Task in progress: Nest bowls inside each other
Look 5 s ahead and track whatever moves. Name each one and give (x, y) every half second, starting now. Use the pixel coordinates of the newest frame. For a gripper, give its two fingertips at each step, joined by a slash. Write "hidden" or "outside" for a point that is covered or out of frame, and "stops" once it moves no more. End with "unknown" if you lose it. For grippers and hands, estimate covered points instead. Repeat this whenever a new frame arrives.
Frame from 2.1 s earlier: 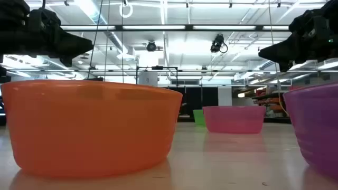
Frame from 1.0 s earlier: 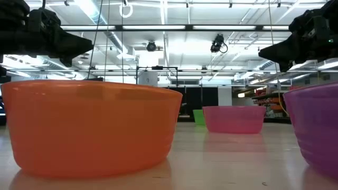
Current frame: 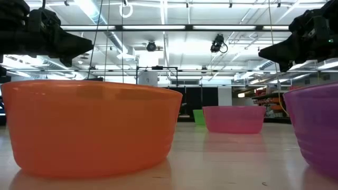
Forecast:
robot's left gripper: (93, 47)/(92, 44) (93, 47)/(92, 44) (93, 47)/(92, 44) (93, 47)/(92, 44) (93, 47)/(92, 44) (93, 45)/(92, 42) (92, 43)/(89, 38) (88, 44)/(84, 39) (93, 42)/(88, 35) (97, 46)/(91, 40) (91, 47)/(84, 42)
robot's right gripper: (259, 53)/(258, 55) (259, 53)/(258, 55) (259, 53)/(258, 55) (259, 53)/(258, 55) (259, 53)/(258, 55) (259, 53)/(258, 54) (263, 37)/(261, 40) (270, 56)/(268, 61) (275, 59)/(273, 64) (333, 82)/(328, 87) outside

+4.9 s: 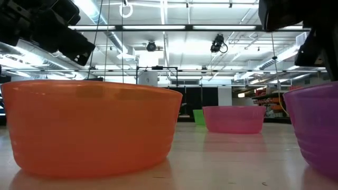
purple bowl: (330, 129) (330, 129) (332, 129) (324, 120) (310, 106) (296, 92) (256, 70) (233, 75) (237, 97) (236, 101) (236, 115)
robot's left gripper: (93, 46)/(86, 41) (89, 50)/(81, 45) (89, 51)/(80, 46) (88, 53)/(80, 48) (89, 49)/(81, 44) (90, 41)/(82, 34) (85, 53)/(77, 46) (60, 49)/(47, 36) (68, 74)/(55, 65) (76, 69)/(65, 59) (82, 77)/(71, 67)
robot's right gripper: outside outside outside outside (317, 133)/(316, 133) (282, 103)/(282, 103) (244, 76)/(244, 76) (230, 79)/(230, 79) (237, 98)/(237, 98) (236, 103)/(236, 103) (233, 102)/(234, 104)

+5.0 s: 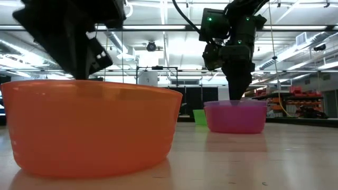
orange bowl: (92, 127) (128, 121) (175, 125) (196, 129) (196, 129) (199, 129) (210, 130) (221, 130) (232, 129) (243, 128) (243, 100)
robot's left gripper: (82, 77)/(71, 67) (81, 102)/(69, 96) (101, 93)/(92, 86) (121, 90)/(115, 86) (128, 72)/(120, 62) (132, 82)/(122, 71) (135, 99)/(127, 91) (164, 71)/(158, 58) (165, 108)/(161, 100) (182, 79)/(178, 67) (178, 96)/(173, 85)
robot's right gripper: (233, 102)/(234, 104) (235, 102)/(236, 104) (234, 94)/(235, 96) (239, 87)/(239, 89) (245, 87)/(245, 90) (249, 89)/(249, 91) (249, 86)/(249, 88) (249, 84)/(249, 86) (249, 84)/(249, 86) (250, 84)/(250, 86) (245, 87)/(246, 88)

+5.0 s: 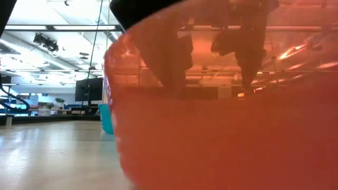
orange bowl: (243, 100) (247, 112) (158, 122) (132, 98) (146, 62) (153, 47) (156, 47) (154, 42) (155, 17) (154, 3) (146, 12)
robot's left gripper: (178, 96)/(173, 85) (180, 118)/(175, 111) (177, 122)/(176, 122) (154, 90)/(154, 90) (155, 63)/(155, 63) (158, 52)/(158, 52) (159, 56)/(159, 56) (158, 54)/(158, 54) (165, 28)/(165, 28) outside (152, 23)/(152, 23)
robot's right gripper: (245, 87)/(246, 88) (245, 87)/(246, 88) (245, 87)/(246, 88) (245, 87)/(246, 88) (246, 87)/(246, 88) (246, 62)/(246, 65) (252, 52)/(251, 56) (252, 51)/(251, 54) (251, 48)/(249, 51) (247, 45)/(245, 49) (243, 43)/(241, 46)

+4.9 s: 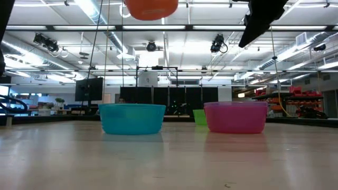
orange bowl: (151, 3) (125, 45) (128, 74) (128, 88) (128, 103) (130, 113) stops
purple bowl: (236, 116) (236, 116) (236, 116) (236, 116) (236, 116) (236, 116) (236, 116) (236, 116) (237, 116) (242, 116) (245, 116)
pink bowl: (236, 119) (236, 119) (236, 119) (236, 119) (236, 119) (236, 119) (236, 119) (236, 119) (237, 119) (242, 119) (245, 119)
robot's left gripper: (156, 14)/(156, 14) (132, 58)/(132, 58) (133, 81)/(133, 81) (129, 108)/(129, 108) (133, 106)/(133, 106) (135, 101)/(135, 98) (139, 91)/(139, 88) (133, 92)/(133, 88) stops
robot's right gripper: (243, 43)/(241, 46) (241, 41)/(239, 45) (239, 40)/(237, 44) (237, 39)/(235, 43) (235, 41)/(234, 45) (235, 41)/(234, 45) (236, 56)/(235, 60) (237, 94)/(237, 94) (241, 104)/(241, 105) (249, 122)/(248, 122) (243, 120)/(243, 120)

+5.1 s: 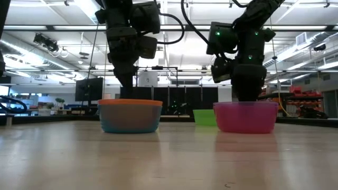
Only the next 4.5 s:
orange bowl: (130, 113) (130, 113) (130, 113) (130, 113) (136, 114) (162, 114) (176, 115) stops
purple bowl: (246, 116) (246, 116) (231, 92) (223, 63) (236, 52) (235, 52) (219, 53) (196, 51) (181, 63) (178, 77)
pink bowl: (246, 119) (246, 119) (231, 96) (222, 67) (236, 56) (235, 56) (218, 57) (195, 55) (181, 67) (178, 81)
blue bowl: (130, 119) (130, 119) (130, 119) (130, 119) (136, 119) (162, 119) (176, 119) stops
robot's left gripper: (130, 93)/(129, 89) (118, 96)/(118, 94) (103, 96)/(103, 93) (94, 91)/(93, 87) (92, 116)/(91, 114) (133, 114)/(132, 110) (137, 110)/(137, 107) (139, 82)/(140, 79) (134, 80)/(136, 78) (134, 81)/(135, 79)
robot's right gripper: (242, 119)/(242, 119) (242, 119)/(242, 119) (225, 98)/(225, 98) (215, 73)/(215, 74) (225, 67)/(225, 67) (225, 67)/(225, 67) (211, 70)/(211, 70) (191, 56)/(191, 56) (181, 77)/(181, 77) (179, 91)/(179, 91)

